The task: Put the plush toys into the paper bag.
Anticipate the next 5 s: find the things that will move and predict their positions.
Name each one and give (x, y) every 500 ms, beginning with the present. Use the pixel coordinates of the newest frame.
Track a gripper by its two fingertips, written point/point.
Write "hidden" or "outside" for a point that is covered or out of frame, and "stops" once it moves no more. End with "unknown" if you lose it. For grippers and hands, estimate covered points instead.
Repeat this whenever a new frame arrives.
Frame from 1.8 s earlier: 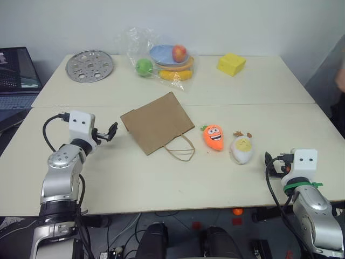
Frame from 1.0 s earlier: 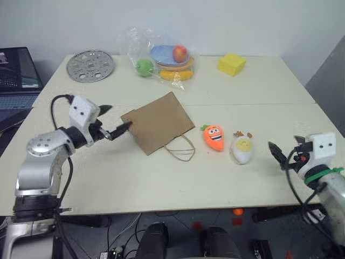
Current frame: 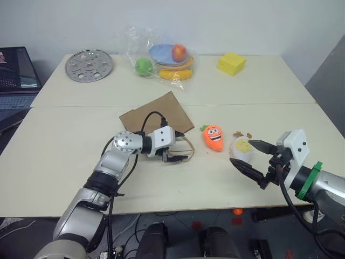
brown paper bag: (158, 123) (157, 122) (157, 118) (157, 115) (152, 115) (152, 111) (151, 109) (150, 109) (152, 108) (154, 109) (150, 109)
left gripper: (185, 135)/(188, 157) (184, 131)/(187, 138) (182, 115)/(183, 117) (177, 100)/(179, 103) (166, 81)/(168, 84) (148, 50)/(150, 52) (146, 47)/(148, 49) (155, 63)/(157, 65) (161, 75)/(163, 77) (164, 83)/(165, 86) (163, 85)/(165, 87)
right gripper: (230, 158)/(248, 141) (226, 157)/(244, 140) (206, 138)/(215, 129) (182, 125)/(185, 123) (168, 131)/(172, 129) (171, 135)/(174, 132) (169, 133)/(175, 129) (166, 128)/(175, 122) (187, 123)/(202, 114) (223, 130)/(247, 120) (240, 158)/(264, 153)

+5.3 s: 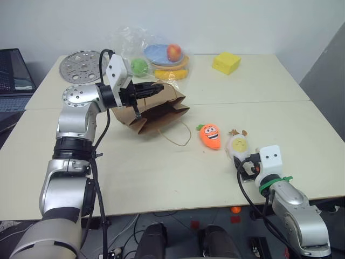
brown paper bag: (150, 108) (150, 110) (152, 109) (153, 109) (152, 111) (153, 113) stops
orange carrot plush toy: (209, 136) (209, 136) (209, 136) (209, 136) hidden hidden (209, 136) (209, 136) (207, 133) (196, 127) (173, 116)
white and yellow egg plush toy: (238, 147) (242, 144) (216, 131) (196, 122) hidden hidden (156, 119) stops
left gripper: (163, 85)/(164, 87) (162, 87)/(163, 89) (166, 84)/(167, 87) (171, 84)/(172, 86) (177, 87)/(178, 89) (178, 89)/(179, 91) (173, 88)/(174, 90) (172, 88)/(173, 90) (171, 88)/(172, 90) (172, 89)/(173, 91) (175, 89)/(176, 92)
right gripper: (234, 156)/(257, 149) (245, 154)/(251, 152) (222, 141)/(228, 138) (194, 128)/(199, 124) (170, 121)/(174, 117) (159, 119)/(170, 109) (189, 123)/(211, 112) (209, 146)/(227, 136) (209, 144)/(218, 140) (203, 137)/(209, 133) (179, 124)/(185, 120)

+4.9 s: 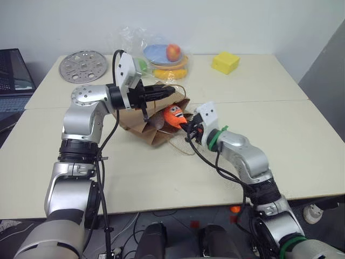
brown paper bag: (154, 114) (154, 114) (154, 114) (153, 115) (153, 115) (160, 114) (166, 112) (162, 110) (164, 109) (172, 112) (176, 115)
orange carrot plush toy: (174, 117) (169, 116) (170, 114) (169, 116) (169, 116) (176, 117) (183, 113) (178, 108) (176, 104) hidden hidden
white and yellow egg plush toy: (156, 120) (156, 121) (156, 120) (155, 121) (155, 121) (161, 122) (166, 121) (162, 117) (161, 115) hidden hidden
left gripper: (175, 89)/(176, 91) (175, 93)/(176, 95) (176, 93)/(177, 96) (177, 94)/(178, 96) (176, 94)/(177, 97) (172, 76)/(174, 79) (169, 50)/(171, 54) (171, 59)/(173, 62) stops
right gripper: (181, 125)/(187, 121) (172, 120)/(177, 114) (172, 121)/(185, 110) (185, 145)/(203, 132) (191, 142)/(195, 140) (192, 122)/(195, 120) (195, 97)/(201, 90) (200, 112)/(213, 95) (195, 110)/(210, 87) (200, 71)/(208, 59) (204, 47)/(206, 44)

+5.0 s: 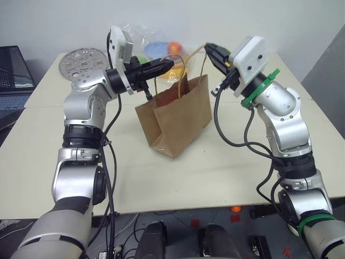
brown paper bag: (176, 115) (175, 115) (178, 115) (183, 115) (183, 115) (186, 117) (199, 122) (214, 124) (213, 124) (212, 124) (216, 129)
orange carrot plush toy: hidden (174, 109) (178, 110) (182, 109) (181, 109) (184, 109) (200, 114) (217, 118) hidden hidden hidden
left gripper: (172, 61)/(174, 64) (158, 65)/(165, 74) (142, 113)/(160, 128) (165, 124)/(187, 137) (164, 125)/(183, 133) (170, 135)/(175, 137) (175, 134)/(178, 136) (183, 122)/(186, 125) (183, 113)/(191, 129) (189, 124)/(194, 130) (191, 125)/(195, 128)
right gripper: (204, 47)/(206, 44) (198, 78)/(211, 60) (208, 106)/(225, 76) (208, 113)/(224, 84) (212, 110)/(230, 83) (218, 110)/(236, 84) (233, 118)/(249, 92) (250, 124)/(263, 100) (250, 121)/(263, 98) (249, 122)/(263, 98) (268, 120)/(284, 98)

